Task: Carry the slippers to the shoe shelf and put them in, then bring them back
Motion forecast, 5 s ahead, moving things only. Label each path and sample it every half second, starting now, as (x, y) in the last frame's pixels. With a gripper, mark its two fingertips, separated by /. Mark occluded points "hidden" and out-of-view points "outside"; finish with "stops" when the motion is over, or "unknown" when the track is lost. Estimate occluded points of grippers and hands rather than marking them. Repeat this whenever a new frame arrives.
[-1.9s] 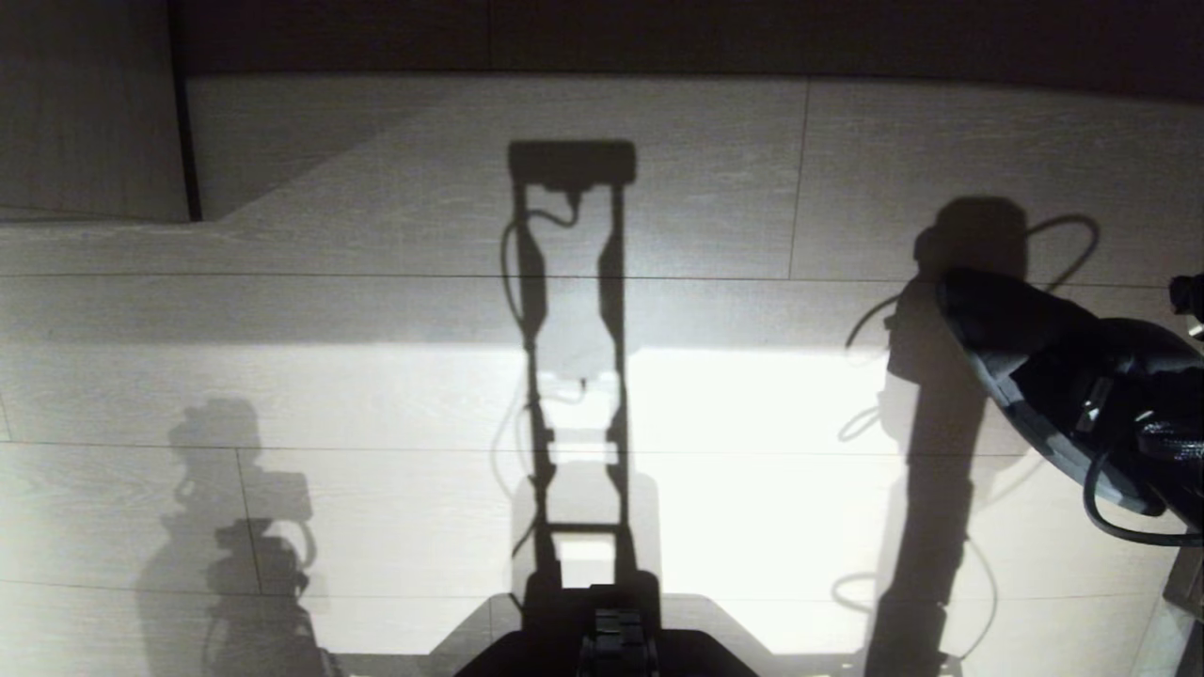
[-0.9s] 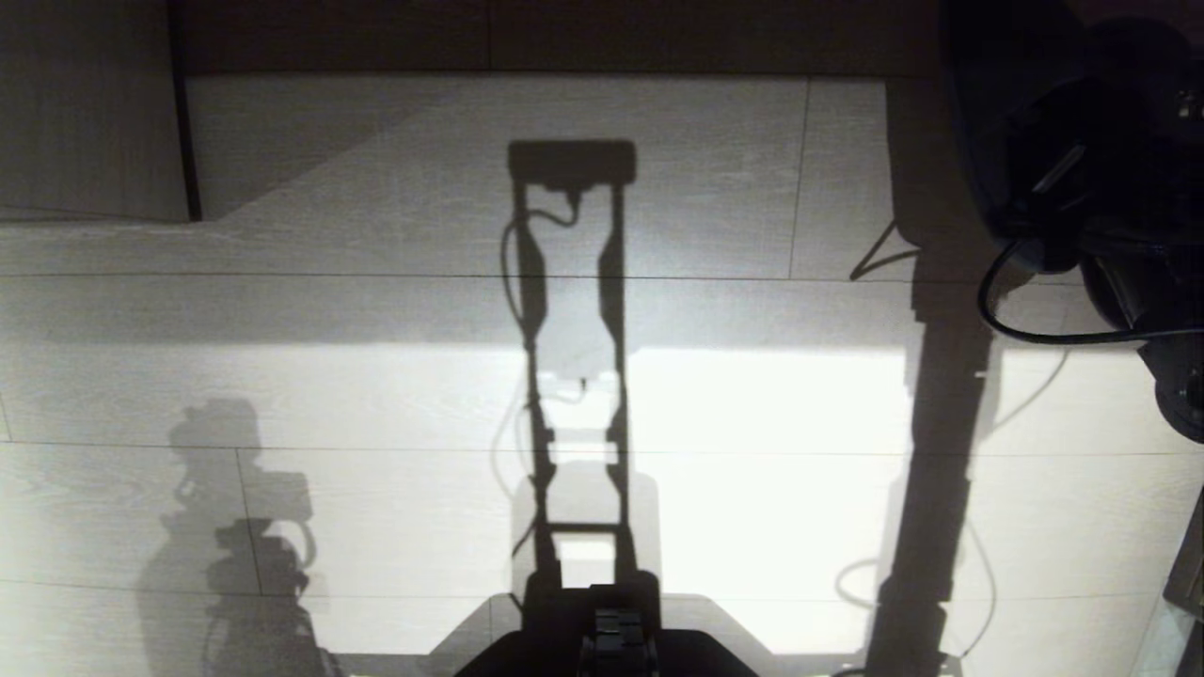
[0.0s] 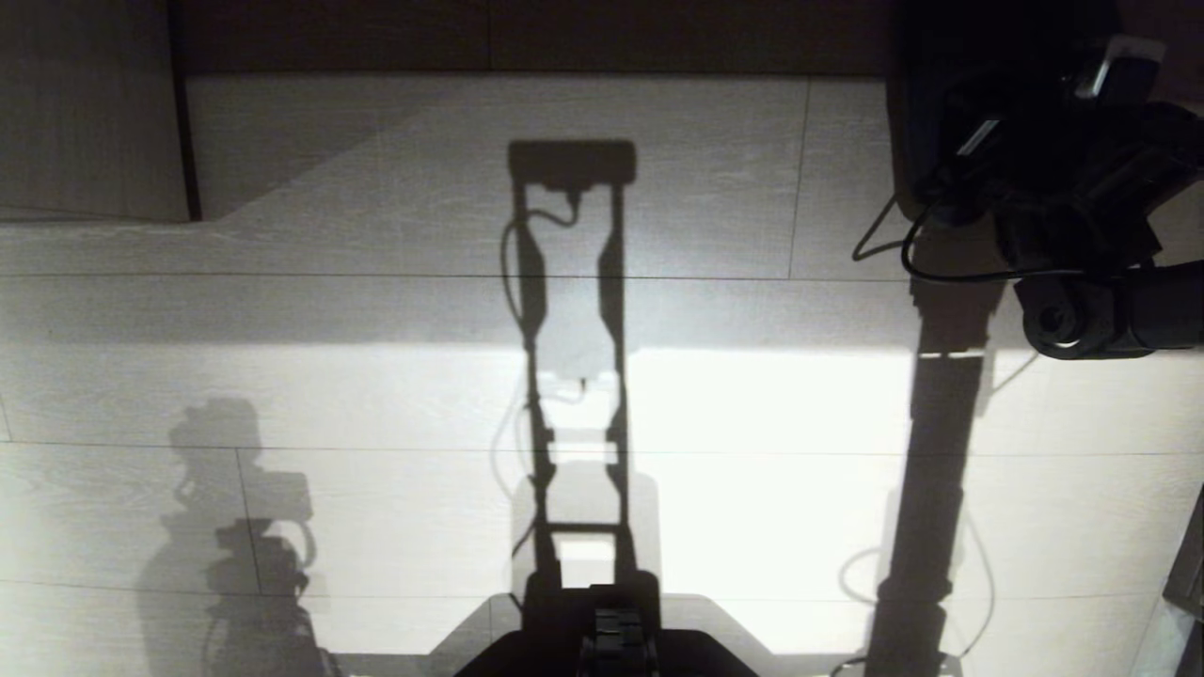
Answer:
dark slipper: (961, 75) (956, 79) (944, 82) (932, 85) (920, 88) (931, 92) stops
dark slipper: (1057, 117) (1052, 122) (1059, 135) (1066, 148) (1074, 162) (1087, 187) (1074, 227) (1054, 260) (1061, 288) (1104, 295) (1157, 177)
robot's right gripper: (1012, 78)/(1016, 78) (996, 95)/(1000, 96) (969, 95)/(1022, 101) (965, 91)/(1045, 102) (982, 90)/(1075, 110) (1000, 109)/(1105, 129) (978, 171)/(1087, 181) (950, 234)/(1055, 238) (948, 271)/(1054, 272) (991, 251)/(1108, 255) (1119, 79)/outside

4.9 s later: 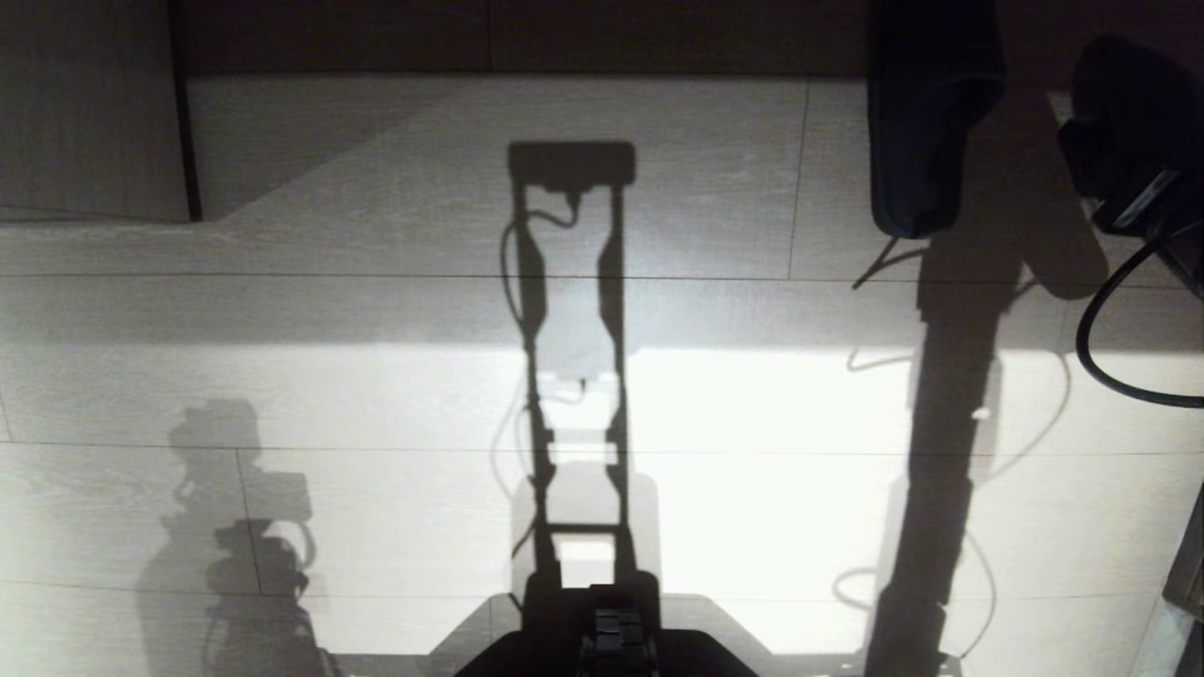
dark slipper: (1163, 171) (1143, 192) (1157, 182) (1152, 181) (1069, 223) (1054, 230) (1062, 237) (1087, 235) (1132, 207) (1177, 179) (1186, 165)
robot's right gripper: (1083, 125)/outside (1075, 125)/outside (1104, 80)/outside (1115, 91)/outside (1017, 151)/(1125, 186) (975, 192)/(1074, 222) (982, 193)/(1082, 224) (1011, 172)/(1115, 208) (1063, 159)/(1177, 199) (1136, 99)/outside outside

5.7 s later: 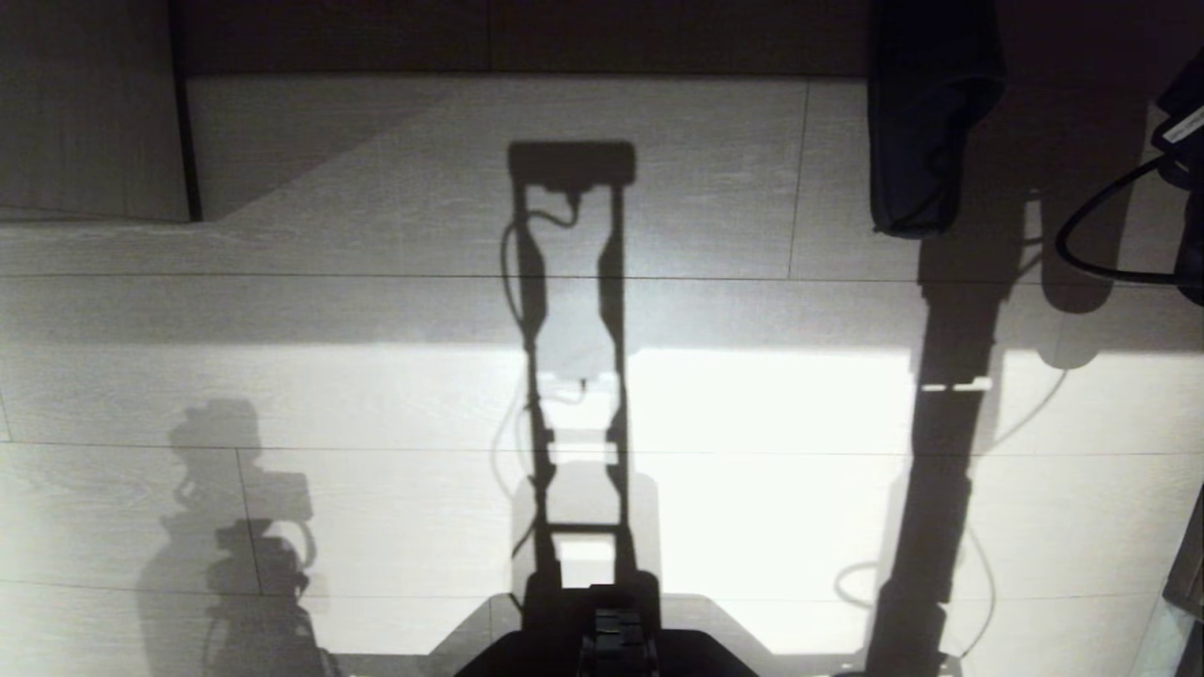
dark slipper: (1197, 147) (1189, 119) (1182, 92) (1174, 66) (1151, 71) (1128, 75) (1108, 79) stops
robot's right gripper: outside (1090, 36)/(1202, 71) (1055, 60)/(1168, 89) outside outside (1143, 56)/outside (1177, 83)/outside outside outside outside outside

